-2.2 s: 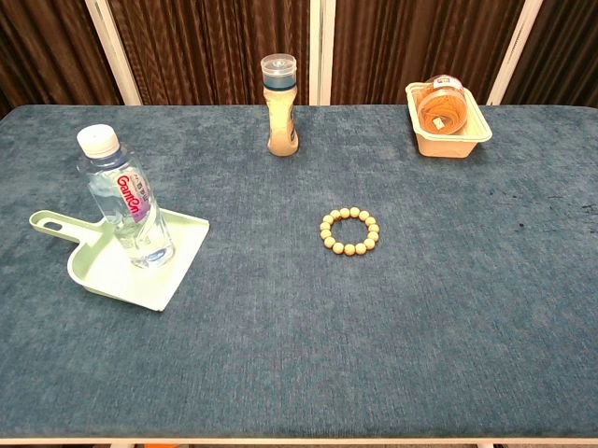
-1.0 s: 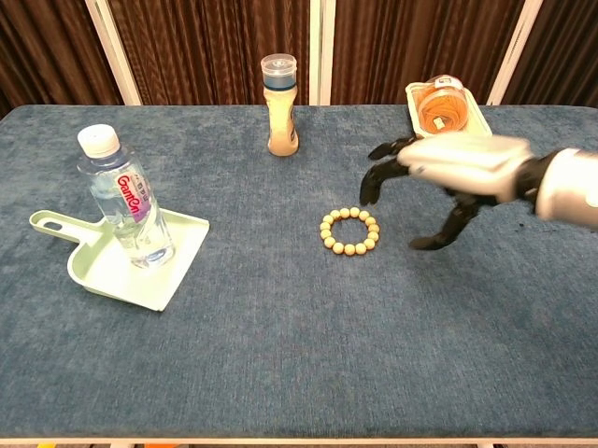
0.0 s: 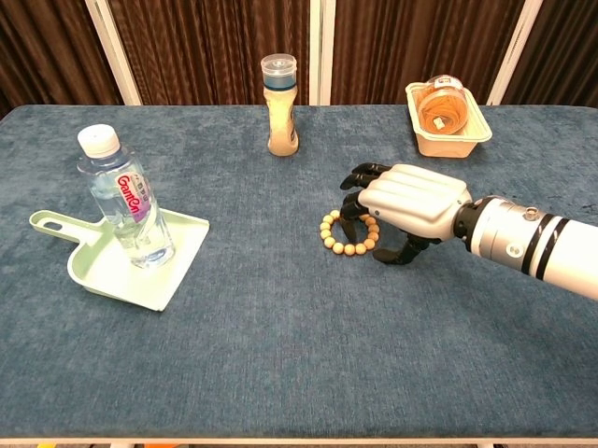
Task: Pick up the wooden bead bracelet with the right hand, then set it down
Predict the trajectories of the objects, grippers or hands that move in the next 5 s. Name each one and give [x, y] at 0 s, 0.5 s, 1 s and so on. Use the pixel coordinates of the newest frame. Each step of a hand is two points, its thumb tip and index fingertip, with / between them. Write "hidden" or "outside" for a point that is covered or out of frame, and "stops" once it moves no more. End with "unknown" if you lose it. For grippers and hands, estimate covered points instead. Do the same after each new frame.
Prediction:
wooden bead bracelet: [349, 231] [360, 221] [395, 179] [434, 127] [460, 115] [462, 116] [472, 110] [468, 112] [474, 105] [478, 101] [479, 94]
right robot hand: [375, 254]/[353, 240] [377, 231]/[369, 221] [414, 165]/[407, 160] [469, 90]/[449, 100] [520, 31]/[464, 78] [524, 25]/[463, 92] [505, 48]/[478, 91] [491, 61]/[492, 98] [498, 58]/[499, 91] [505, 60]/[505, 85] [496, 50]/[489, 72]

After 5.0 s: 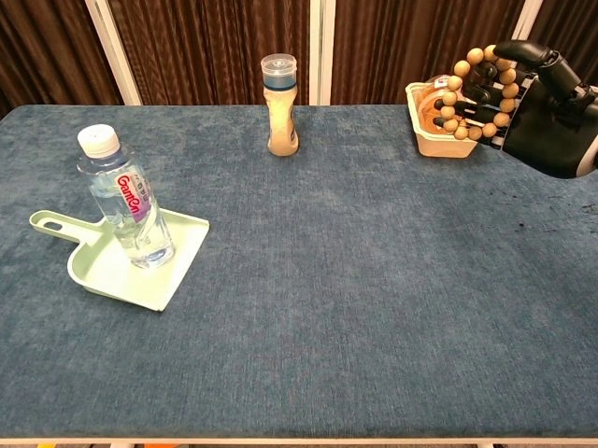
wooden bead bracelet: [479, 93] [477, 99] [470, 102] [464, 104] [459, 103] [452, 104] [454, 103] [462, 104] [470, 105] [472, 98] [485, 77]
right robot hand: [495, 49]/[488, 71] [491, 50]/[478, 78] [486, 65]/[469, 80] [485, 68]/[468, 84] [488, 75]/[467, 81] [489, 77]/[453, 81] [496, 54]/[459, 80] [498, 53]/[469, 83] [497, 59]/[479, 88] [500, 51]/[481, 78] [517, 29]/[495, 55]

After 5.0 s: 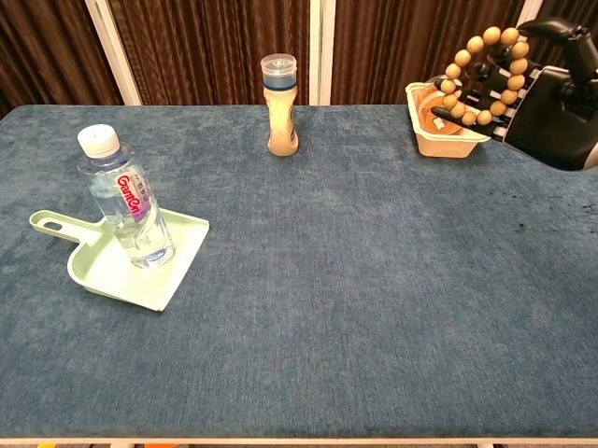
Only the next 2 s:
wooden bead bracelet: [485, 77] [495, 56] [499, 48] [482, 82] [403, 164]
right robot hand: [517, 29]/[495, 55] [535, 18]/[510, 31] [551, 28]/[514, 16] [535, 27]/[480, 55] [472, 126]/[438, 121]

